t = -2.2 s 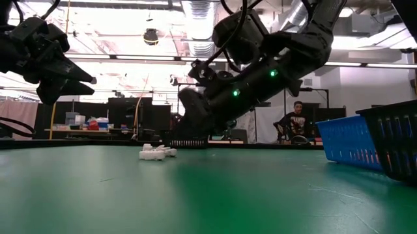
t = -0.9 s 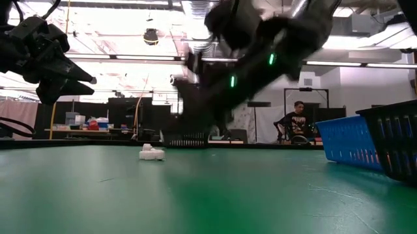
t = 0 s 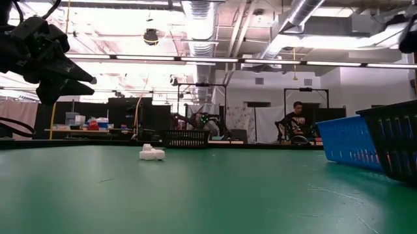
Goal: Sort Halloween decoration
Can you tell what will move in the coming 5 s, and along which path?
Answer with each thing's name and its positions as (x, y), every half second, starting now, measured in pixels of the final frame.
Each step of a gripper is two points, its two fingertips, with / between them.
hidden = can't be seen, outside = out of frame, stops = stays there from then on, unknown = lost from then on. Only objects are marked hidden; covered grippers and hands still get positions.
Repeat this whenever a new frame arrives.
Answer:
robot's right gripper: outside outside (210, 39)/(214, 50) (163, 109)/(171, 110) (163, 131)/(172, 131) (164, 132)/(172, 132) (164, 132)/(172, 132) (156, 146)/(165, 144) (165, 146)/(174, 144) (163, 139)/(170, 137) (158, 143)/(162, 139)

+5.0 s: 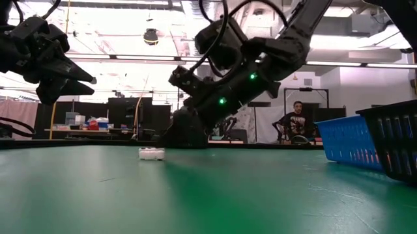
white toy bone: (151, 151) (151, 151) (151, 151) (151, 151) (151, 150) (152, 149) (161, 150) (168, 150) (167, 151) (165, 129) hidden
robot's right gripper: (158, 143)/(162, 139) (166, 145)/(171, 142) (161, 132)/(168, 133) (152, 140)/(161, 140) (153, 154)/(162, 151) (161, 154)/(170, 150) (167, 131)/(177, 129) (167, 144)/(177, 143) (167, 158)/(176, 158) (168, 143)/(170, 143) (195, 54)/(195, 55)

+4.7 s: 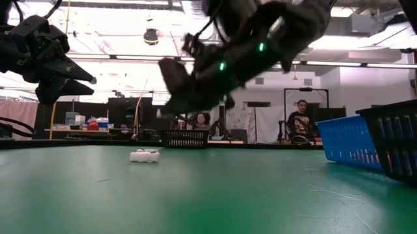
small black-and-white decoration: (148, 152) (148, 152) (148, 152) (148, 152) (148, 152) (148, 152) (147, 152) (146, 151) (148, 132) (151, 108) hidden
robot's right gripper: (167, 111)/(168, 111) (259, 19)/(259, 20) outside outside outside/(300, 22) (172, 54)/(171, 61) (147, 109)/(145, 108) (144, 144)/(142, 141) (143, 157)/(142, 156) (146, 120)/(146, 120) (233, 7)/(231, 9)

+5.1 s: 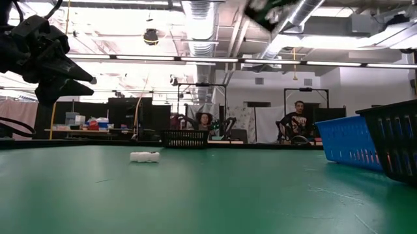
white toy bone: (145, 157) (145, 157) (145, 157) (145, 157) (145, 157) (145, 157) (145, 157) (177, 155) (173, 157) (173, 157) (173, 147)
robot's right gripper: outside outside outside (299, 60)/(283, 73) (148, 88)/(152, 90) (133, 164)/(139, 158) (139, 172)/(142, 169) (148, 83)/(149, 84) (203, 38)/(203, 39) (171, 137)/(183, 134) (173, 175)/(186, 169)

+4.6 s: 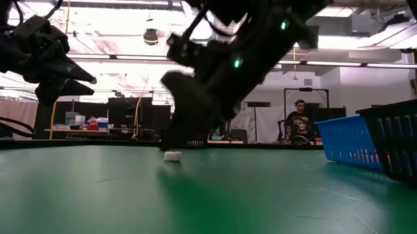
white toy bone: (173, 157) (173, 145) (173, 134) (267, 77) (360, 23) hidden hidden hidden hidden hidden hidden
robot's left gripper: (93, 92)/(93, 81) (93, 92)/(93, 81) (93, 92)/(93, 81) (93, 92)/(93, 81) (93, 92)/(93, 81) (93, 92)/(93, 81) (93, 93)/(95, 80) (95, 79)/(93, 64) (91, 18)/outside (91, 13)/outside (92, 39)/(80, 22)
robot's right gripper: (165, 147)/(179, 142) (175, 174)/(185, 170) (182, 151)/(183, 151) (234, 51)/(235, 52) outside/(415, 11) outside outside outside outside outside (327, 23)/(322, 33)

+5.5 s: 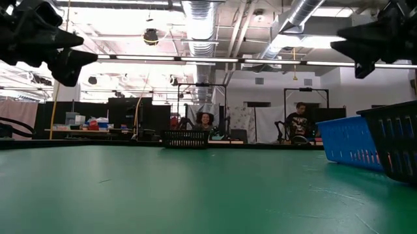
robot's left gripper: (97, 60)/(85, 45) (98, 60)/(87, 47) (79, 53)/(56, 36) stops
robot's right gripper: (331, 41)/(325, 50) (332, 61)/(327, 68) (333, 68)/(327, 74) stops

